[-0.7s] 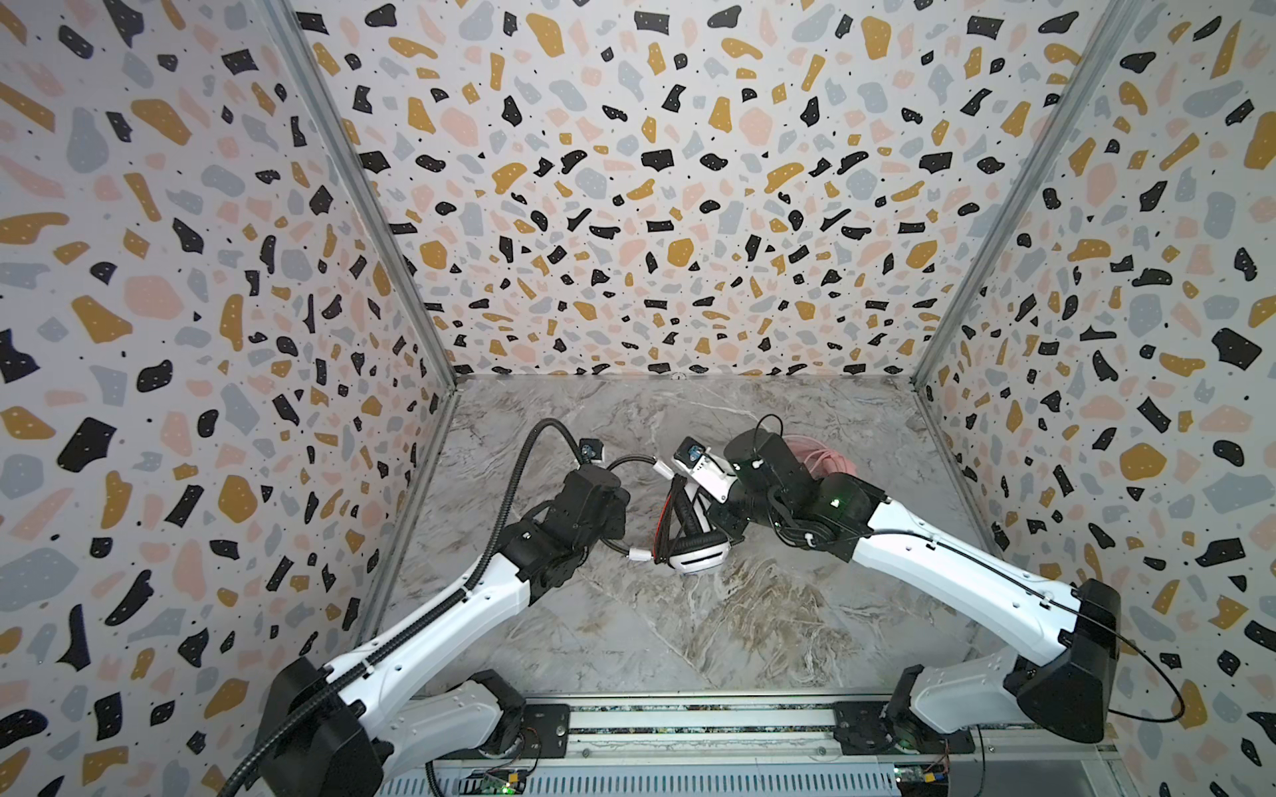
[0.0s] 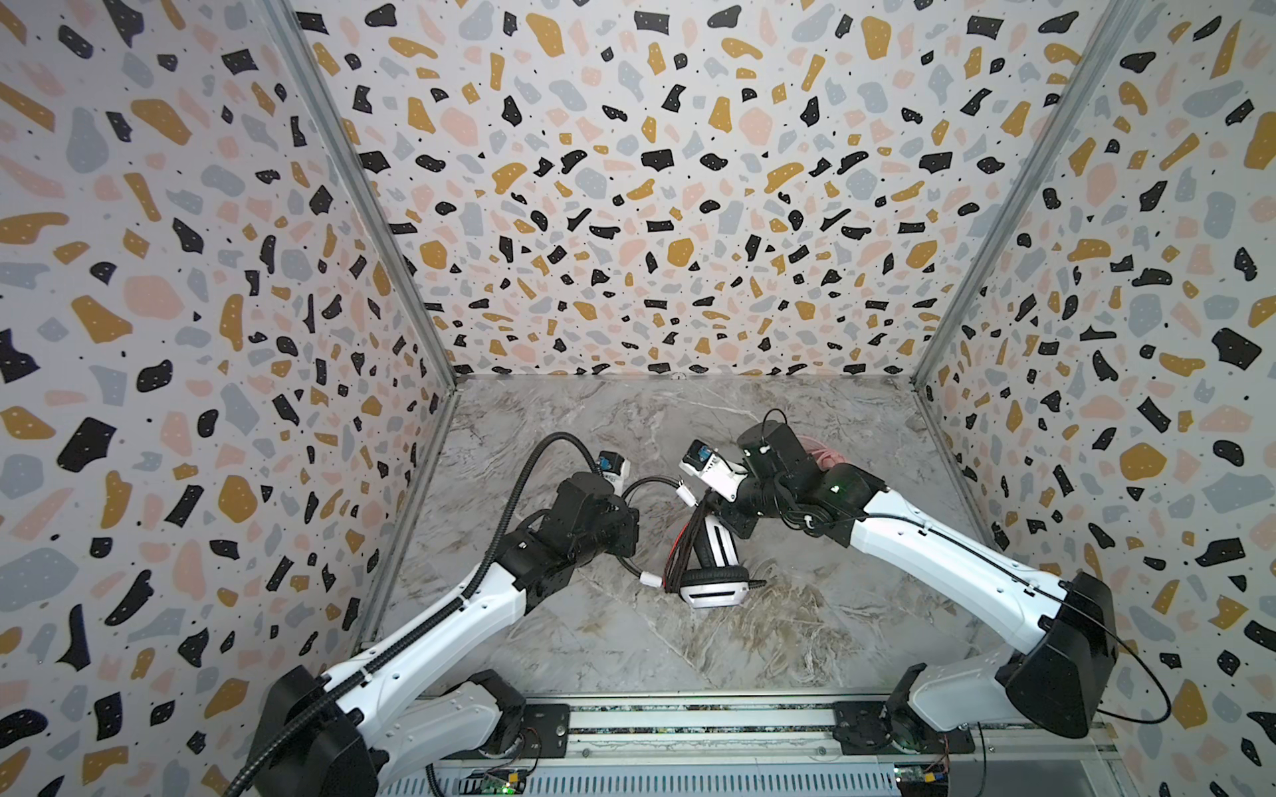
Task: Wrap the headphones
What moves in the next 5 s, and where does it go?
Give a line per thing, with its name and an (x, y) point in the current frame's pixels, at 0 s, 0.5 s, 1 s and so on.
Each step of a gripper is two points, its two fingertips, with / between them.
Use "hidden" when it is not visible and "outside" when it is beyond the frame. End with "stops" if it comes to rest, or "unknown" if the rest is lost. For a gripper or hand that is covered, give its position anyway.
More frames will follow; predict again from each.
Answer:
black and white headphones: (688, 544) (693, 549) (686, 532) (642, 486) (598, 440) (580, 429) stops
robot's left gripper: (637, 516)/(639, 517) (642, 518)/(645, 519) (637, 500)/(640, 501) (572, 498)/(574, 497) (551, 459)/(552, 458) (536, 454)/(554, 437) (509, 486)/(546, 456) (458, 487)/(504, 456) (444, 533)/(493, 502) (446, 531)/(497, 506) (465, 504)/(517, 487)
robot's right gripper: (701, 500)/(706, 493) (704, 509)/(715, 493) (721, 507)/(741, 487) (742, 506)/(765, 494) (745, 517)/(768, 506) (747, 519)/(771, 508) (770, 501)/(798, 493) (825, 478)/(869, 482) (864, 498)/(911, 510) (869, 497)/(915, 509) (846, 499)/(899, 503)

